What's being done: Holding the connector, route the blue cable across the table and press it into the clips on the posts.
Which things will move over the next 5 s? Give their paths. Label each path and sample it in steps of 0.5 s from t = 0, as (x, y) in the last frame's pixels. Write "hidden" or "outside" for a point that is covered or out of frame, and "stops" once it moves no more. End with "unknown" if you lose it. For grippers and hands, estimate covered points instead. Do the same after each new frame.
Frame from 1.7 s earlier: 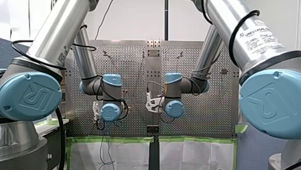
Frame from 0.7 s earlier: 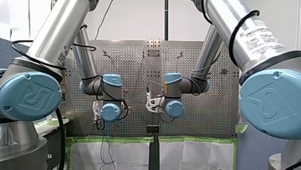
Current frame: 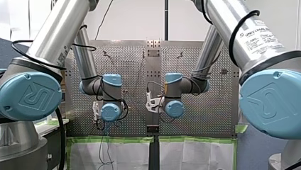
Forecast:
thin blue cable with connector: (107, 146) (107, 146) (107, 146) (107, 147) (107, 147) (107, 148) (106, 148) (106, 142) (105, 134) (101, 125) (97, 119)
robot's left gripper: (123, 103) (123, 103) (123, 103) (123, 103) (123, 103) (122, 111) (123, 109) (119, 102) (111, 89) (108, 76) (102, 65)
robot's right gripper: (161, 101) (161, 101) (161, 101) (161, 106) (162, 112) (162, 112) (162, 112) (155, 96) (147, 74) (140, 69) (138, 65)

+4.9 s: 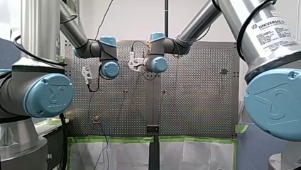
thin blue cable with connector: (98, 120) (95, 116) (91, 112) stops
robot's left gripper: (104, 67) (98, 57) (98, 46) (98, 49) (96, 51) (94, 53) (96, 55) (98, 57) (96, 61) (96, 63) (99, 62)
robot's right gripper: (138, 67) (136, 59) (134, 56) (132, 48) (129, 49) (128, 57) (130, 54) (131, 51) (131, 52) (132, 59) (134, 65)

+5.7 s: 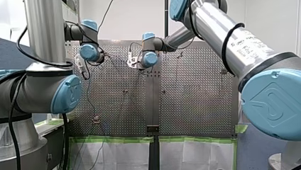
robot's left gripper: (101, 57) (111, 53) (119, 54) (117, 57) (116, 59) (115, 58) (116, 61) (114, 67) (110, 82) (111, 88) (114, 89)
robot's right gripper: (139, 67) (140, 67) (141, 67) (142, 68) (142, 68) (142, 68) (142, 69) (143, 79) (144, 85) (143, 87) (143, 90)

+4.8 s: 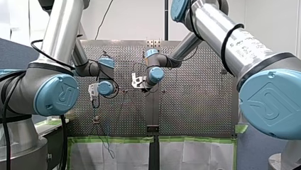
thin blue cable with connector: (98, 108) (98, 104) (99, 102) (99, 101) (99, 100) (99, 99) (99, 99) (100, 99) (101, 99) (103, 99) (103, 99)
robot's left gripper: (113, 87) (115, 93) (117, 92) (115, 92) (115, 92) (114, 93) (114, 92) (117, 88) (123, 89) (130, 89) (133, 91)
robot's right gripper: (143, 89) (143, 91) (146, 91) (149, 90) (150, 90) (150, 90) (150, 90) (150, 90) (152, 88) (153, 88) (154, 88)

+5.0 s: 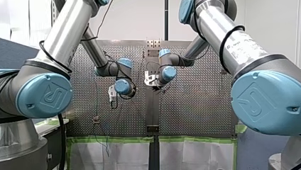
thin blue cable with connector: (103, 99) (104, 99) (105, 99) (105, 99) (106, 98) (106, 96) (106, 94) (106, 92) stops
robot's left gripper: (133, 91) (135, 87) (136, 94) (137, 94) (135, 88) (134, 80) (135, 69) (133, 54) (134, 55) (134, 55) (135, 58)
robot's right gripper: (154, 88) (155, 88) (154, 88) (154, 88) (154, 83) (154, 72) (156, 57) (157, 43) (156, 50) (157, 51) (160, 52)

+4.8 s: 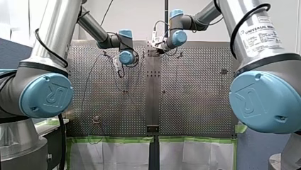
robot's left gripper: (135, 58) (134, 57) (135, 59) (137, 60) (138, 57) (142, 51) (151, 44) (153, 49) (152, 49) (154, 53) (154, 55)
robot's right gripper: (158, 51) (162, 52) (162, 52) (163, 53) (163, 53) (166, 51) (168, 50) stops

